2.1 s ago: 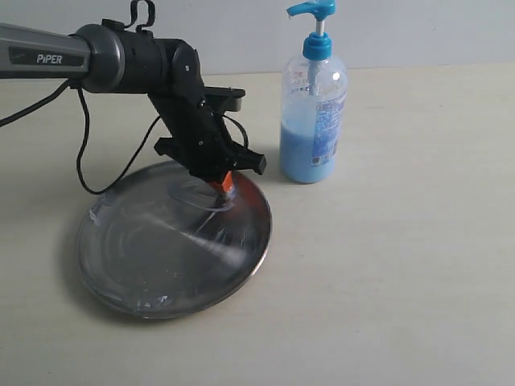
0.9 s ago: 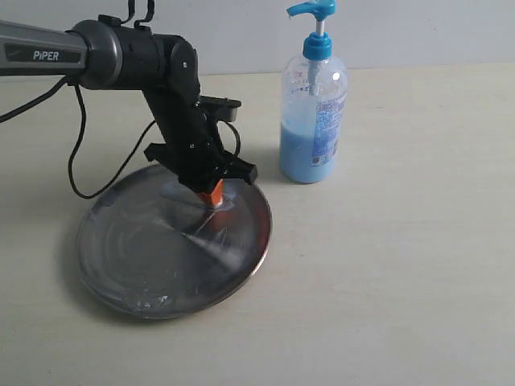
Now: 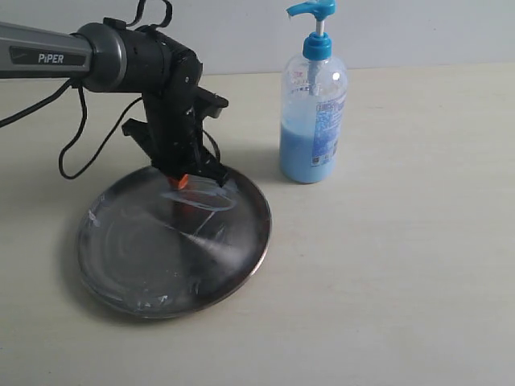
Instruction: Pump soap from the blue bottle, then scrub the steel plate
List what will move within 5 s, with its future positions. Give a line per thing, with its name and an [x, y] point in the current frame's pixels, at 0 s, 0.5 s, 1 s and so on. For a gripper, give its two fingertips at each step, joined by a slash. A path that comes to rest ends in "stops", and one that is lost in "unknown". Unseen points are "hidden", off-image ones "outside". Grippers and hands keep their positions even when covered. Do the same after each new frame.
robot's left gripper: [190, 180]/[191, 180] [200, 195]/[200, 195] [247, 195]/[248, 195] [209, 185]/[209, 186] [207, 144]/[208, 145] [196, 57]/[197, 57] [131, 91]/[131, 92] [25, 65]/[26, 65] outside outside outside

